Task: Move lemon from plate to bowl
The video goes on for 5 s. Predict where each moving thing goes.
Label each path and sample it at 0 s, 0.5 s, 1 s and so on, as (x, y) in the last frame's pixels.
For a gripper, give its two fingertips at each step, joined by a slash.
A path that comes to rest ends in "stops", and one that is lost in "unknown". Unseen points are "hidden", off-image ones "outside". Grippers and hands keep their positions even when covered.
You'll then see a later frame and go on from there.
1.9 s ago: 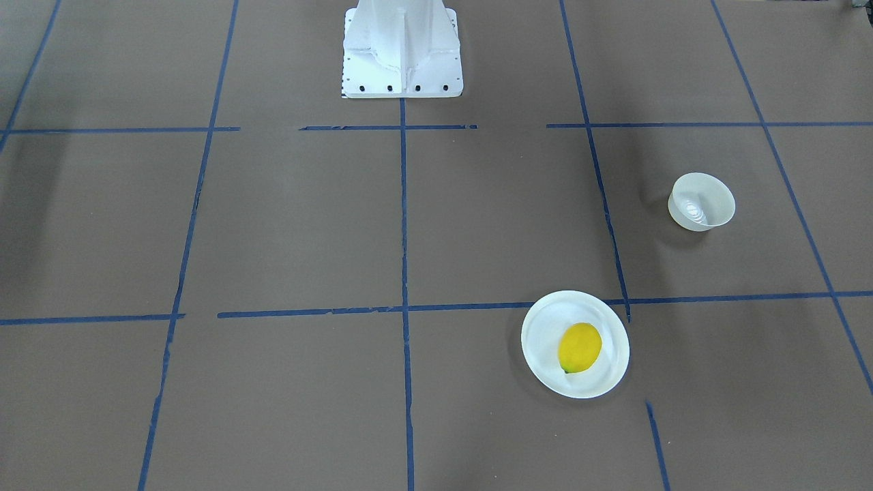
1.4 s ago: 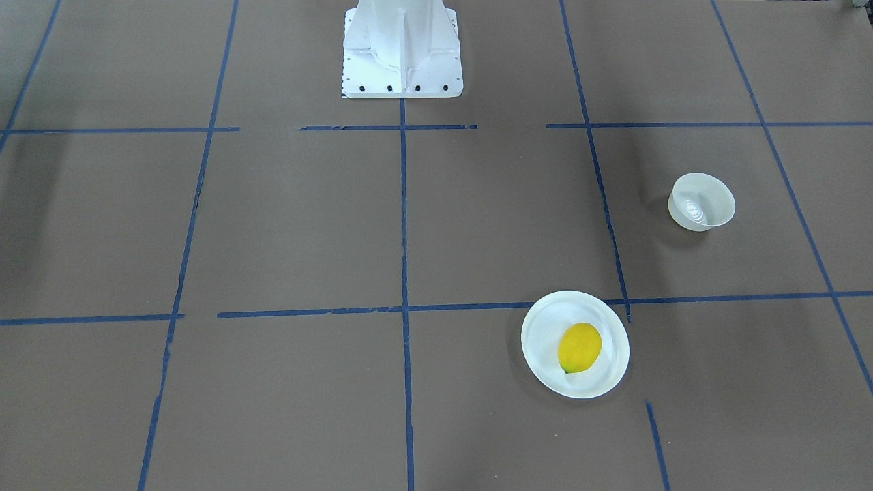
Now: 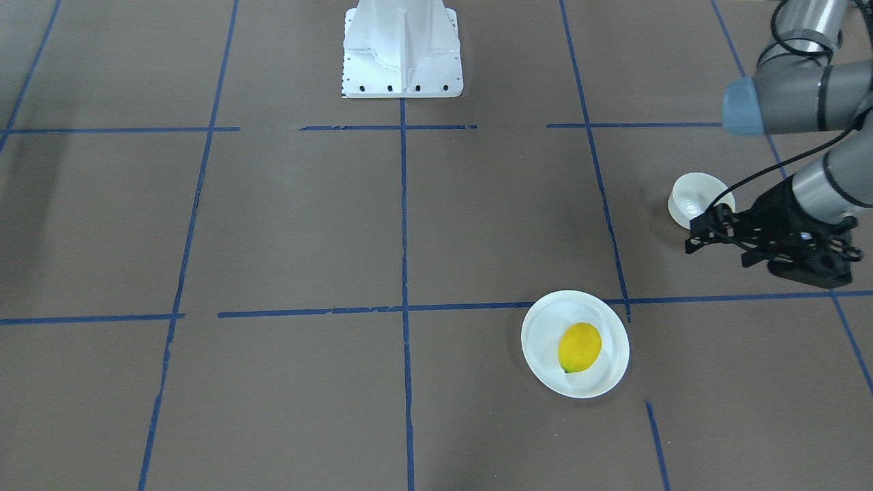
yellow lemon: (580, 348) (580, 348) (580, 348) (580, 348) (580, 348) (583, 351) (590, 358) (626, 321) (671, 271) (695, 238) (706, 217)
black robot gripper: (689, 248)/(745, 262) (631, 281)/(687, 297) (589, 307)/(645, 324) (575, 321)/(629, 339) (561, 335)/(614, 353) (556, 346)/(607, 363) (567, 351)/(612, 366) (603, 314)/(649, 326) (647, 265)/(694, 272) (671, 233)/(718, 238) (683, 212)/(727, 216)

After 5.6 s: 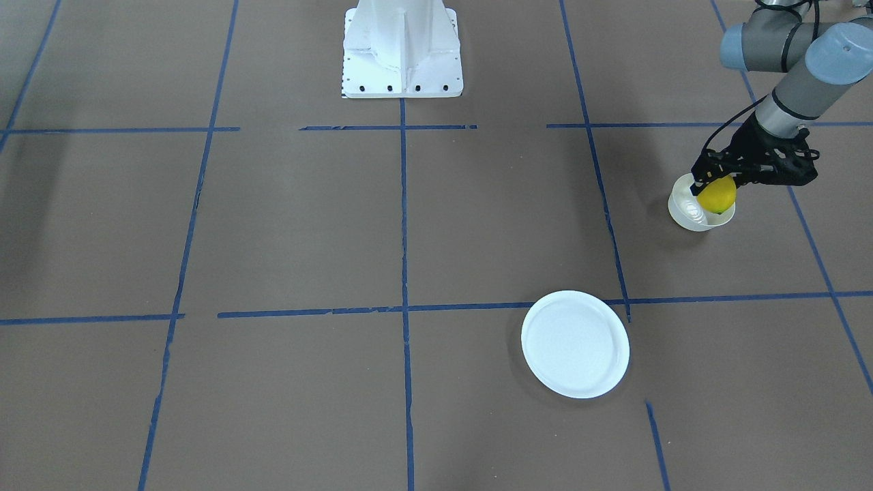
black robot gripper: (696, 190)/(738, 192) (714, 183)/(759, 190) (733, 176)/(780, 187) outside outside outside outside outside outside outside outside

